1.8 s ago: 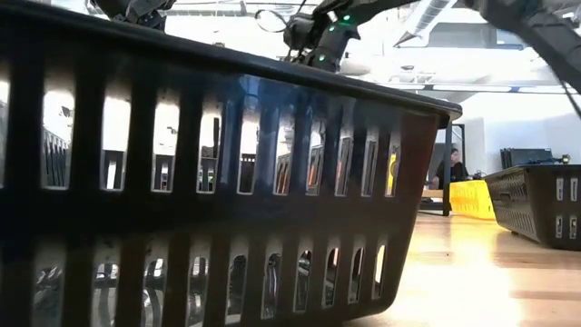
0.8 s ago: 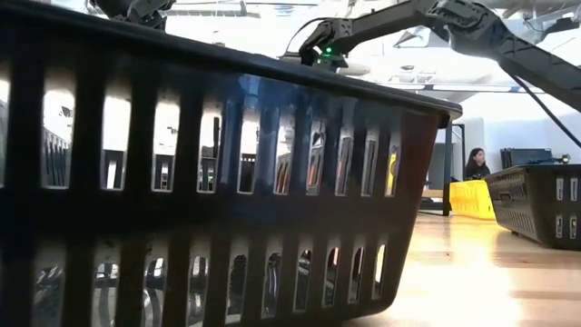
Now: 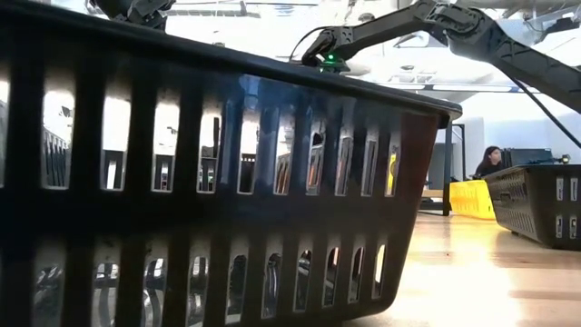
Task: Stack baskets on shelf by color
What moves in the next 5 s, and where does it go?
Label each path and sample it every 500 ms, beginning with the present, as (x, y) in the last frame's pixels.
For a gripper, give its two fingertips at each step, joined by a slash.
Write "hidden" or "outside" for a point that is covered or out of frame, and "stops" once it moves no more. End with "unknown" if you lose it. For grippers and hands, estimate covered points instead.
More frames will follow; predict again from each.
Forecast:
robot's left gripper: (175, 68)/(181, 65) (175, 68)/(181, 65) (175, 68)/(180, 65) (175, 68)/(180, 65) (175, 68)/(180, 65) (176, 71)/(182, 67) (264, 58)/(264, 58) (267, 119)/(267, 119) (260, 142)/(260, 142) (255, 149)/(255, 149) (266, 155)/(266, 155)
robot's right gripper: (316, 162)/(316, 162) (323, 162)/(323, 162) (339, 162)/(339, 162) (319, 144)/(319, 144) (276, 128)/(276, 128) (261, 101)/(261, 101) outside outside outside stops

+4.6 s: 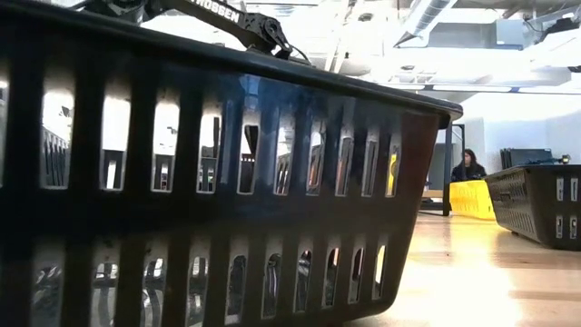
robot's left gripper: (257, 152)/(257, 152) (265, 155)/(265, 155) (263, 155)/(263, 155) (279, 154)/(279, 154) (283, 153)/(283, 153) (291, 143)/(291, 143) (315, 137)/(315, 137) (306, 101)/(306, 101) (239, 39)/(239, 39) (132, 49)/(132, 49) outside

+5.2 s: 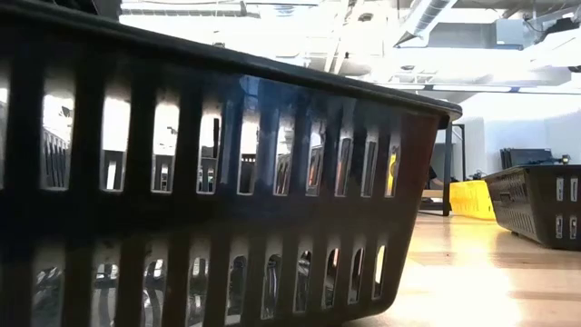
orange plastic basket: hidden hidden hidden hidden hidden (210, 90) (229, 38) (248, 23) (262, 19) (288, 23) (303, 24)
robot's left gripper: outside (33, 95)/(33, 95) outside outside (89, 172)/(89, 172) (193, 78)/(193, 78) (215, 42)/(215, 42) (241, 12)/(241, 12) (252, 33)/(252, 33) (283, 35)/(283, 35) (288, 26)/(288, 26)
robot's right gripper: outside outside outside outside outside outside outside outside outside (305, 7)/(322, 2) (319, 15)/(333, 9)

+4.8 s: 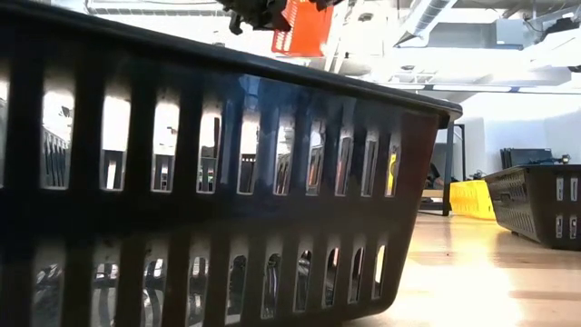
orange plastic basket: (303, 25) (302, 21) (302, 17) (317, 17) (337, 17) (330, 44) (340, 42) (354, 34) (369, 25) (329, 26) (334, 65)
robot's left gripper: (291, 21)/(291, 21) (289, 28)/(289, 28) (286, 17)/(286, 17) outside (221, 0)/outside (198, 12)/(210, 6) (196, 14)/(208, 9) (193, 17)/(203, 13) stops
robot's right gripper: (319, 11)/(334, 5) (322, 12)/(328, 9) (327, 1)/(327, 1) (336, 3)/(336, 3) outside (346, 27)/(346, 27) (312, 62)/(312, 62) (329, 40)/(329, 41) (386, 18)/(386, 18) (351, 26)/(351, 27) (357, 67)/(357, 67)

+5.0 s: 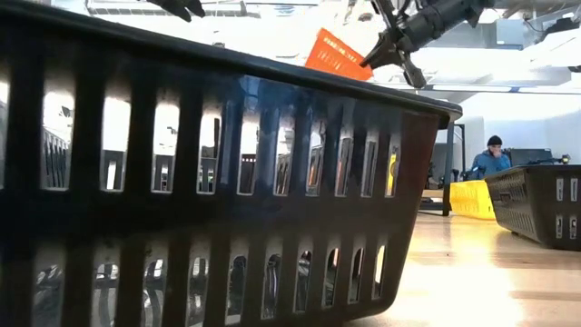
orange plastic basket: (334, 65) (340, 84) (329, 109) (325, 121) (321, 135) (321, 138) (321, 139) hidden hidden hidden hidden
robot's right gripper: (357, 67)/(357, 67) (351, 78)/(351, 78) (319, 87)/(319, 87) (332, 110)/(332, 110) (331, 132)/(331, 132) (342, 138)/(342, 138) (336, 135)/(343, 139) (316, 96)/(321, 101) (385, 52)/(390, 57) (456, 40)/(463, 43) (524, 99)/(531, 100)

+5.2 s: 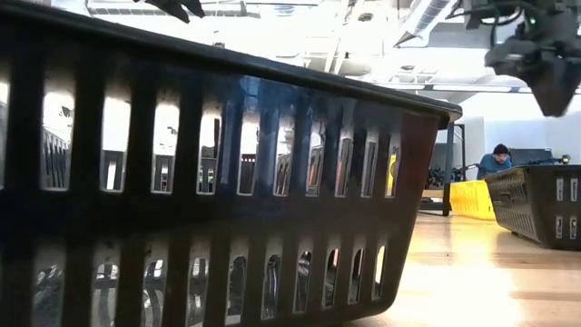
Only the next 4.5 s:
robot's right gripper: (551, 116)/(563, 115) (541, 146)/(575, 144) (517, 152)/(551, 153) (491, 160)/(523, 162) (502, 166)/(538, 165) (548, 157)/outside (520, 159)/(555, 158) (517, 172)/(553, 172) (520, 177)/(552, 177) (535, 203)/(565, 202)

